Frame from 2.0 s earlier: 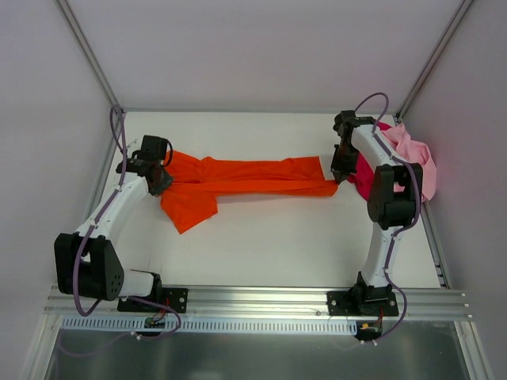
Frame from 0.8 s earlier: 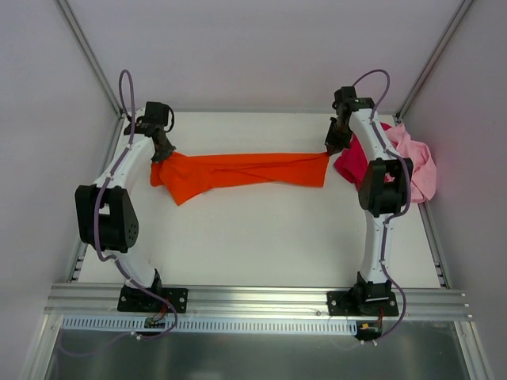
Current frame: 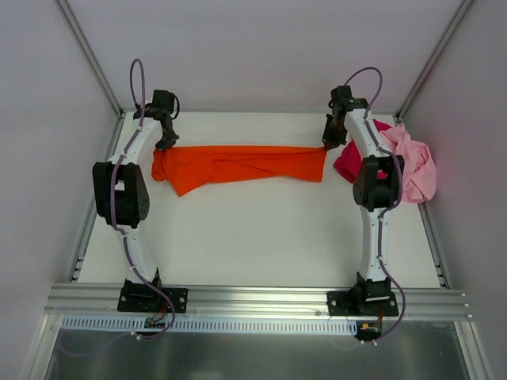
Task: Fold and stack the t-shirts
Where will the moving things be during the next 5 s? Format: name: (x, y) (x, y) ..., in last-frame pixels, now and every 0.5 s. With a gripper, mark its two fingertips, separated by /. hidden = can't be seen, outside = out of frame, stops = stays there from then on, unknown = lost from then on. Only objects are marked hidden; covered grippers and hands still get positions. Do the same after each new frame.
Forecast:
robot's left gripper: (164, 149)/(165, 148) (162, 151)/(163, 150) (163, 156)/(164, 156) (152, 163)/(174, 153) (165, 143)/(188, 131) (203, 163)/(226, 157) (199, 186)/(222, 180) (195, 192)/(218, 186) (188, 195)/(212, 188) (180, 189)/(202, 180) (180, 192)/(202, 183)
robot's right gripper: (328, 149)/(328, 149) (315, 132)/(315, 132) (315, 121)/(315, 121) (315, 122)/(333, 123) (297, 125)/(312, 125) (271, 141)/(284, 143) (274, 137)/(286, 139) (281, 137)/(294, 140) (284, 152)/(298, 156) (285, 174)/(301, 175) (278, 132)/(296, 135)

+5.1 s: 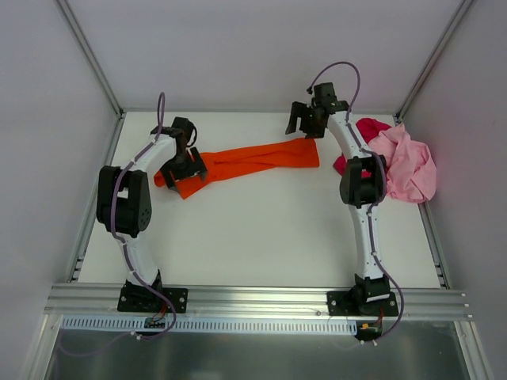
orange t-shirt: (232, 163) (232, 163) (233, 165) (231, 161) (234, 161) (234, 162) (232, 164) (229, 181) (223, 193) stops
robot's left gripper: (179, 191)/(202, 182) (179, 193)/(201, 184) (184, 186)/(205, 177) (183, 174)/(203, 163) (178, 177)/(198, 166) (175, 179)/(196, 168) (171, 164)/(194, 152) (168, 157)/(191, 143) (162, 155)/(186, 141) (169, 178)/(191, 166) (173, 184)/(195, 173)
robot's right gripper: (286, 133)/(305, 137) (293, 149)/(313, 154) (280, 184)/(303, 185) (284, 202)/(308, 199) (271, 165)/(294, 162) (282, 161)/(304, 159) (286, 169)/(309, 162) (279, 200)/(300, 188) (243, 239)/(260, 222) (249, 221)/(266, 202) (274, 192)/(294, 175)

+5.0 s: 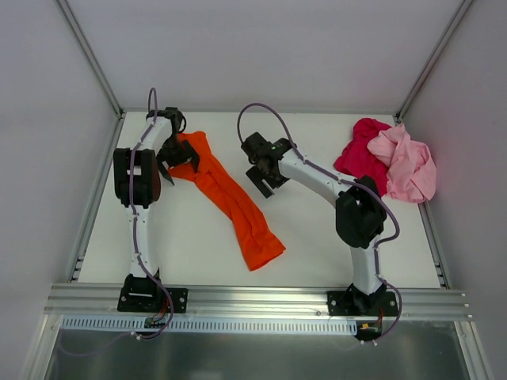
orange t-shirt: (225, 196) (230, 197) (234, 197) (246, 196) (253, 196) (256, 195) (256, 193) (256, 193) (256, 195) (257, 196) (257, 199)
robot's left gripper: (173, 184)/(195, 173) (185, 182)/(206, 171) (195, 180)/(217, 169) (223, 175)/(243, 162) (243, 171)/(261, 159) (237, 170)/(258, 162) (212, 175)/(237, 170) (220, 218)/(242, 211) (243, 240)/(264, 234) (254, 249)/(274, 243) (260, 261)/(260, 261)
robot's right gripper: (274, 192)/(294, 175) (282, 213)/(302, 196) (275, 220)/(294, 203) (275, 225)/(294, 207) (277, 228)/(296, 210) (278, 230)/(297, 212) (285, 195)/(310, 182) (304, 156)/(333, 157) (293, 152)/(321, 152) (298, 151)/(326, 150) (300, 150)/(329, 150)

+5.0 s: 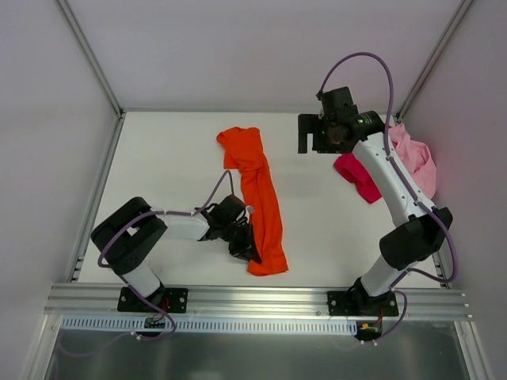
orange t-shirt: (257, 199) (250, 198) (248, 189) (246, 180) (245, 171) (244, 167) stops
robot's left gripper: (260, 261)/(261, 260) (249, 257)/(249, 256) (248, 247)/(249, 246) (240, 201)/(241, 201) (245, 188)/(246, 187) (234, 182)/(257, 171) (233, 168)/(256, 157) (227, 166)/(251, 156) (220, 198)/(244, 189) (233, 190)/(249, 185) (241, 187)/(241, 187)
robot's right gripper: (300, 150)/(329, 150) (300, 153)/(328, 153) (299, 154)/(327, 154) (300, 170)/(327, 168) (297, 172)/(324, 170) (294, 180)/(320, 176) (286, 191)/(311, 186) (282, 195)/(307, 187) stops

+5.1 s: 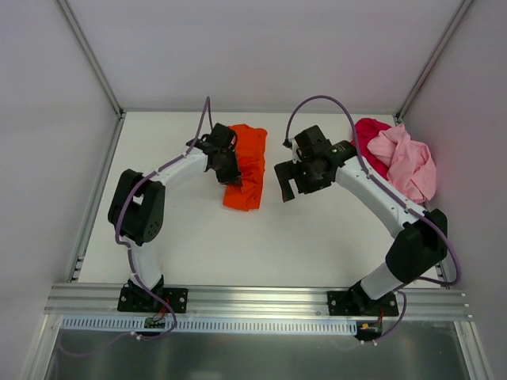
robot's left gripper: (241, 184)/(242, 184) (251, 152)/(262, 149) (233, 161)/(258, 157) (217, 169)/(243, 165) (221, 201)/(246, 197) (223, 213)/(247, 208) (227, 197)/(252, 194) (230, 200)/(249, 199) (220, 212)/(246, 209) (214, 208)/(240, 202) (212, 217)/(238, 211)
robot's right gripper: (284, 199)/(309, 191) (286, 204)/(311, 195) (284, 207)/(308, 198) (279, 211)/(302, 201) (278, 206)/(302, 195) (279, 204)/(303, 192) (279, 204)/(303, 193) (282, 203)/(306, 191) (281, 198)/(305, 186) (278, 199)/(302, 187) (278, 199)/(301, 187)

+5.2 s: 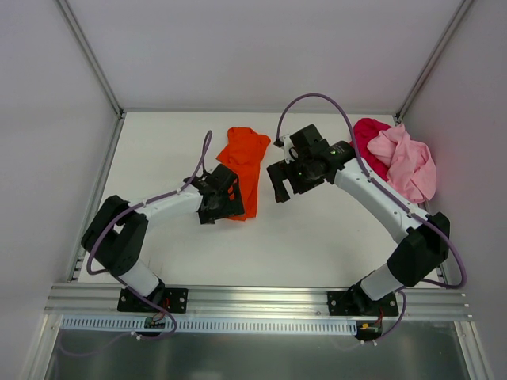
orange t-shirt: (242, 172) (242, 172) (242, 168) (240, 166) (234, 167) (231, 172) (231, 166) stops
robot's left gripper: (214, 221)/(240, 215) (216, 220)/(240, 214) (230, 211)/(233, 211) (225, 191)/(228, 190) (216, 182)/(220, 182) (229, 170)/(232, 170) (230, 159)/(233, 158) (217, 155)/(237, 150) (213, 149)/(238, 143) (218, 143)/(232, 140) (233, 159)/(234, 159)
robot's right gripper: (277, 199)/(300, 188) (278, 205)/(301, 193) (278, 205)/(301, 193) (275, 203)/(298, 192) (274, 201)/(296, 190) (275, 200)/(298, 189) (278, 204)/(301, 193) (281, 207)/(304, 195) (282, 211)/(305, 200) stops

